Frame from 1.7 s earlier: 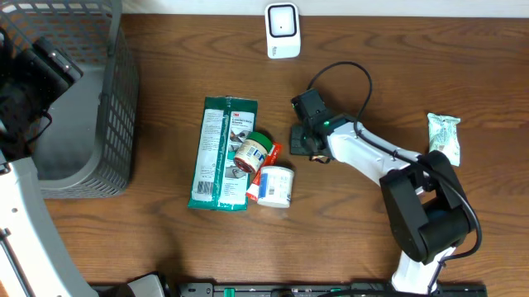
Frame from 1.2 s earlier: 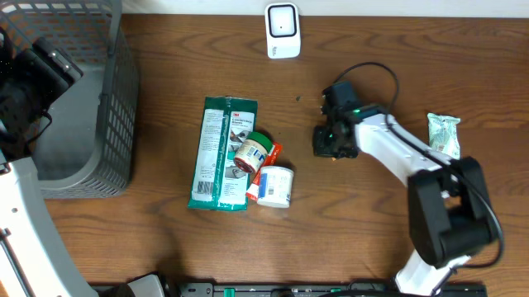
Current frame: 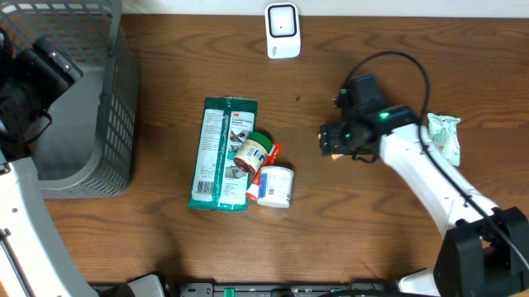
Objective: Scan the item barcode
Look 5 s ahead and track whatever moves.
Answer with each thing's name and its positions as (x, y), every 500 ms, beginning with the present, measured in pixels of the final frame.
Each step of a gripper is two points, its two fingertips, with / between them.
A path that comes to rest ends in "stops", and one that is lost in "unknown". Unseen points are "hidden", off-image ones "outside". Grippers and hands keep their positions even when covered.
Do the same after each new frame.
small orange tissue pack: (336, 148) hidden hidden hidden hidden (325, 137) (318, 151) (306, 172) stops
robot's right gripper: (321, 144)/(349, 143) (321, 145)/(336, 139) (324, 148)/(336, 143) (330, 147)/(330, 147) (322, 140)/(322, 140) (326, 140)/(326, 140) (323, 149)/(323, 149) (319, 154)/(328, 156) (298, 172)/(310, 170) (294, 172)/(306, 170) (295, 174)/(307, 172)

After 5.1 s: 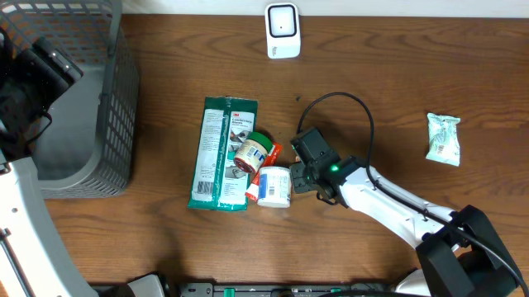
small orange tissue pack: (306, 171) (306, 171) (306, 171) (321, 169) (321, 169) (321, 168) (329, 174) (332, 175) (332, 175) hidden hidden
robot's right gripper: (295, 175)/(308, 173) (299, 173)/(313, 171) (301, 172)/(314, 170) (320, 163)/(333, 162) (301, 158)/(316, 156) (299, 166)/(315, 164) (309, 174)/(327, 171) (314, 170)/(332, 164) (307, 169)/(326, 164) (311, 174)/(332, 171) (320, 172)/(343, 169)

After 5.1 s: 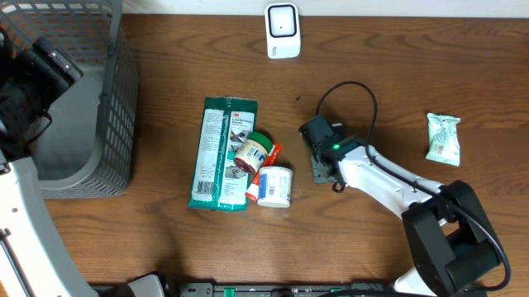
small orange tissue pack: hidden (347, 170) hidden (347, 167) (347, 167) (347, 167) hidden hidden (302, 167) (303, 168) (305, 171)
robot's right gripper: (323, 170)/(347, 167) (330, 167)/(356, 162) (325, 174)/(357, 182) (325, 158)/(359, 162) (324, 158)/(361, 153) (304, 159)/(337, 154) (328, 167)/(342, 166) (338, 169)/(338, 169) (321, 147)/(321, 147) (323, 156)/(326, 157) (308, 169)/(318, 170)

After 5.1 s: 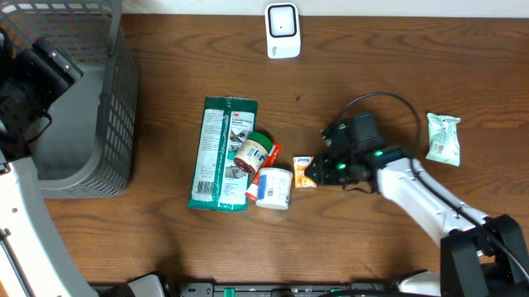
small orange tissue pack: (305, 172) (305, 172) (305, 172) (305, 172) (304, 171) (303, 171) (303, 171) (303, 171) (302, 171) (303, 166) (333, 147)
robot's right gripper: (306, 173)/(316, 173) (301, 184)/(313, 181) (305, 167)/(319, 165) (308, 159)/(319, 159) (308, 166)/(312, 166) (308, 169)/(315, 170) (322, 157)/(322, 157) (336, 156)/(345, 162) (305, 172)/(321, 172) (302, 170)/(302, 170) (342, 145)/(342, 145)

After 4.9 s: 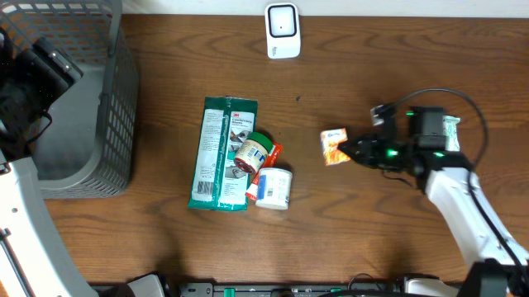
small orange tissue pack: (335, 147) (324, 149) (306, 159) (306, 150) (306, 133) (317, 103) (354, 41) hidden hidden (288, 31) hidden
robot's right gripper: (340, 147)/(340, 147) (328, 148)/(328, 148) (301, 152)/(301, 152) (314, 149)/(314, 149) (306, 128)/(306, 128) (326, 109)/(326, 109) (356, 15)/(356, 15) outside (288, 21)/(288, 21) (288, 24)/(288, 24) (301, 30)/(301, 30)

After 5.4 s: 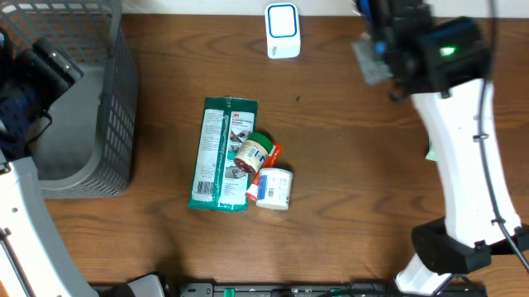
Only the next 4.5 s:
small orange tissue pack: hidden (418, 97) (422, 116) (414, 128) (420, 130) (433, 146) (447, 167) (448, 170) (445, 169) (443, 168)
mint green wipes packet: (443, 139) (443, 139) (443, 143) (442, 144) (447, 145) (457, 147) (467, 150) (471, 153) (474, 156) (476, 159)
robot's right gripper: (385, 52)/(385, 52) (424, 91)/(424, 91) (432, 119)/(432, 119) (414, 129)/(414, 129) (428, 132)/(428, 132) (437, 148)/(437, 148) (457, 163)/(462, 167) (436, 155)/(467, 182) (448, 143)/(462, 152) (413, 128)/(443, 152)

